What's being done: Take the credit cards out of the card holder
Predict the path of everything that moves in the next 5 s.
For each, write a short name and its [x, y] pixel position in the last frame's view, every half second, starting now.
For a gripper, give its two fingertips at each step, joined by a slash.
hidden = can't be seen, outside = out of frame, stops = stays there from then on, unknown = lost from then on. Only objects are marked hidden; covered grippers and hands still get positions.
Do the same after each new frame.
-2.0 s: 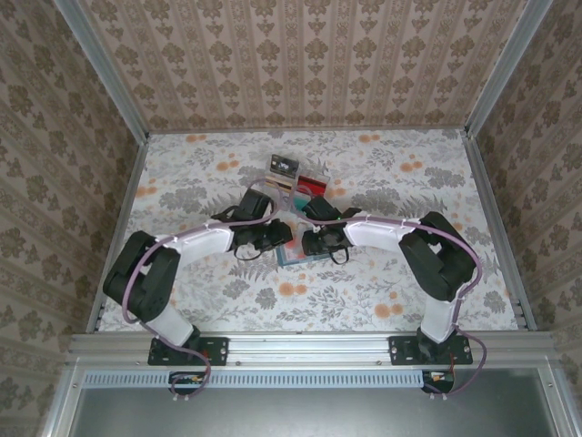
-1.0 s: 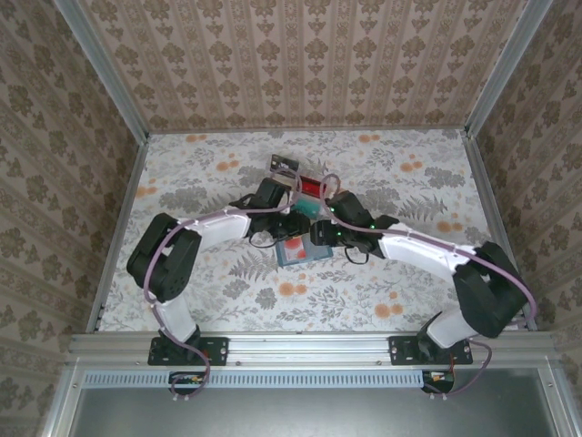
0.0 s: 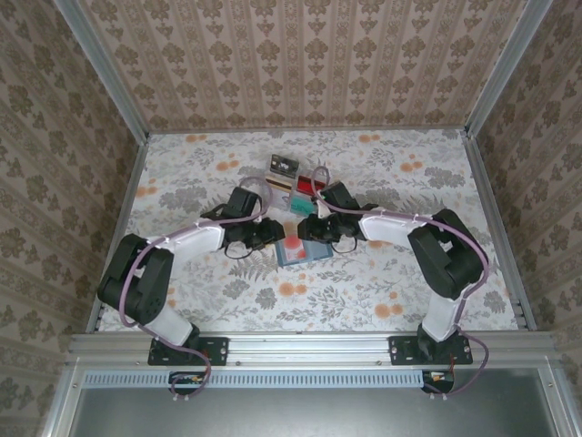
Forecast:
white and red credit card: [294, 246] [295, 246] [295, 245] [296, 245] [297, 245] [299, 244] [301, 243] [303, 241] [305, 229] [303, 221] [302, 216]
robot's left gripper: [276, 240]/[283, 237] [282, 244]/[287, 241] [283, 245]/[287, 242] [283, 245]/[287, 243] [282, 245]/[287, 243] [281, 244]/[286, 242] [281, 245]/[285, 243] [281, 245]/[285, 243] [280, 237]/[293, 232] [292, 222]/[302, 215] [297, 210]/[297, 210]
robot's right gripper: [298, 235]/[306, 237] [300, 243]/[306, 244] [300, 243]/[306, 245] [300, 245]/[304, 246] [303, 244]/[303, 244] [309, 241]/[310, 241] [300, 238]/[304, 240] [306, 240]/[306, 240] [313, 225]/[314, 225] [308, 217]/[309, 218] [310, 217]/[313, 220]

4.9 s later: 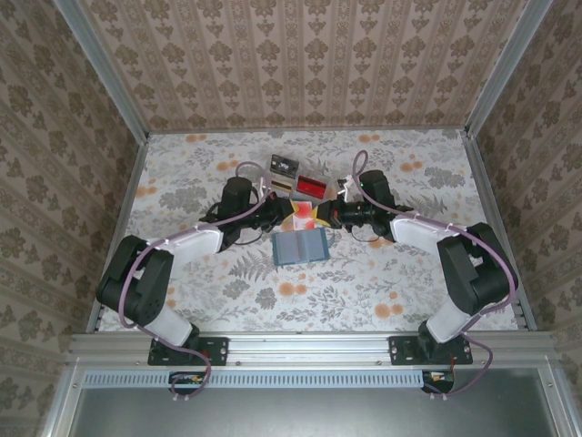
white and red credit card: [303, 216] [297, 218] [296, 214] hidden hidden hidden hidden [303, 184] [307, 188] stops
robot's left gripper: [296, 210]/[296, 210] [291, 213]/[291, 213] [286, 208]/[286, 208] [283, 213]/[283, 213] [263, 220]/[279, 200] [231, 226]/[253, 203] [235, 234]/[258, 212] [240, 234]/[261, 212] stops
robot's right gripper: [311, 216]/[311, 216] [308, 222]/[325, 219] [293, 230]/[303, 218] [289, 225]/[292, 221] [294, 216]/[294, 216] [314, 180]/[315, 179] [310, 178]/[310, 178] [308, 181]/[309, 180] [310, 182]/[311, 181] [307, 181]/[314, 175] [314, 192]/[324, 188]

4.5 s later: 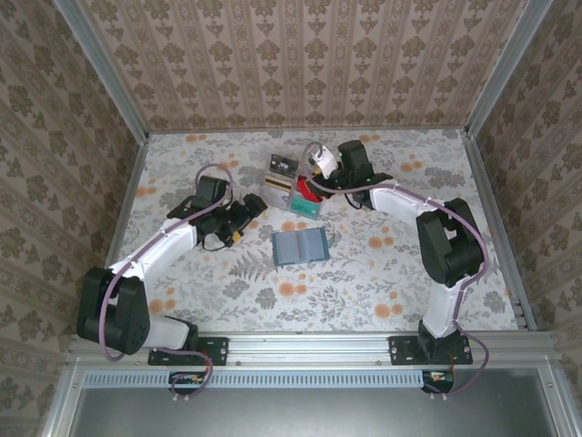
robot's right gripper: [307, 181]/[314, 175] [314, 192]/[324, 189] [310, 185]/[318, 182] [311, 186]/[318, 183] [309, 187]/[316, 183] [311, 186]/[315, 184] [312, 184]/[313, 184] [314, 176]/[314, 176] stops

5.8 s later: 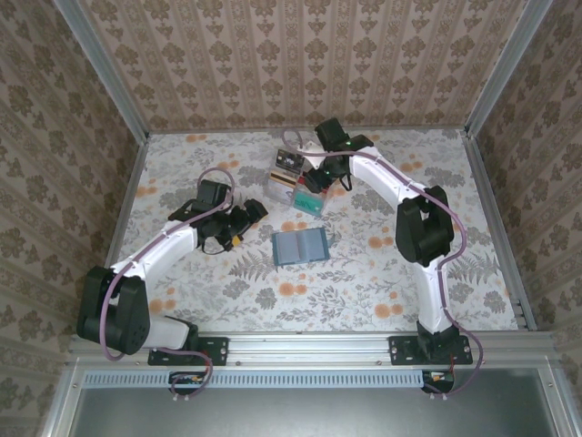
robot's left gripper: [242, 237]/[263, 216] [242, 237]/[263, 216] [242, 237]/[263, 217] [242, 237]/[263, 217] [242, 237]/[264, 217] [242, 237]/[263, 217] [240, 239]/[263, 220] [236, 241]/[260, 223] [244, 243]/[266, 227] [273, 248]/[283, 240] [278, 248]/[286, 243]
robot's right gripper: [310, 185]/[319, 177] [311, 184]/[315, 180] [314, 183]/[314, 182] [315, 180]/[316, 180] [317, 181]/[318, 180] [313, 181]/[320, 173] [313, 202]/[331, 194] [294, 245]/[314, 239] [297, 248]/[312, 243] stops

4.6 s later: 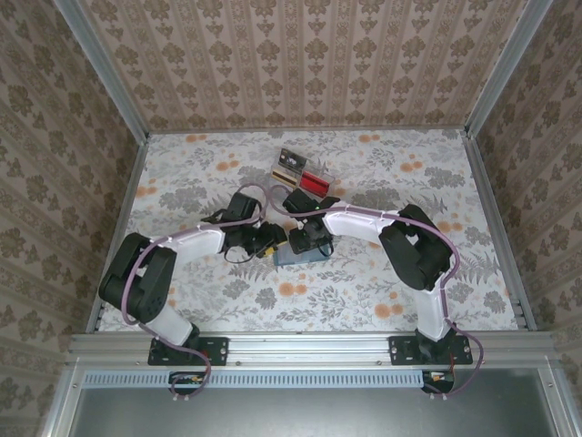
red card with black stripe: hidden hidden [287, 249] [289, 248] [292, 248] [292, 247] [292, 247] [293, 247] [294, 246] [300, 242] [306, 238]
robot's left gripper: [276, 248]/[285, 241] [279, 248]/[286, 243] [285, 248]/[290, 243] [289, 245]/[292, 242] [306, 239]/[316, 232] [294, 231]/[310, 221] [275, 238]/[283, 232] [280, 247]/[286, 243] stops
robot's right gripper: [300, 247]/[313, 242] [300, 247]/[312, 242] [300, 245]/[312, 242] [305, 239]/[318, 237] [319, 221]/[335, 222] [320, 220]/[336, 221] [297, 239]/[306, 240] [298, 243]/[304, 245] [297, 244]/[303, 245] [302, 242]/[302, 242] [312, 236]/[313, 236]

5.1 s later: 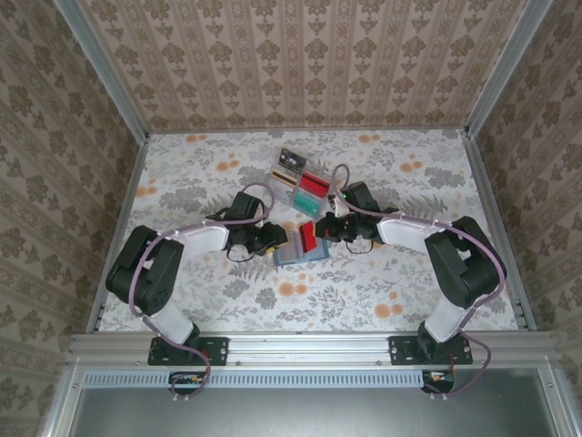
red card with black stripe: [307, 237] [304, 224] [299, 216] [300, 205] [305, 192] [310, 178] [315, 178] [314, 181] stops
robot's left gripper: [277, 246]/[285, 242] [284, 227]/[299, 217] [290, 211]/[297, 205] [294, 199]/[294, 199] [280, 203]/[287, 195] [237, 228]/[262, 216] [235, 233]/[261, 221] [239, 235]/[264, 222] [242, 237]/[266, 224] [242, 237]/[267, 224] [236, 241]/[262, 228]
robot's right gripper: [314, 233]/[315, 233] [313, 220]/[314, 220] [306, 212]/[306, 212] [303, 209]/[306, 213] [303, 206]/[304, 207] [316, 182]/[317, 182] [320, 179]/[321, 179] [321, 182]/[322, 182] [322, 182]/[322, 181] [321, 182]/[324, 178] [313, 183]/[329, 169]

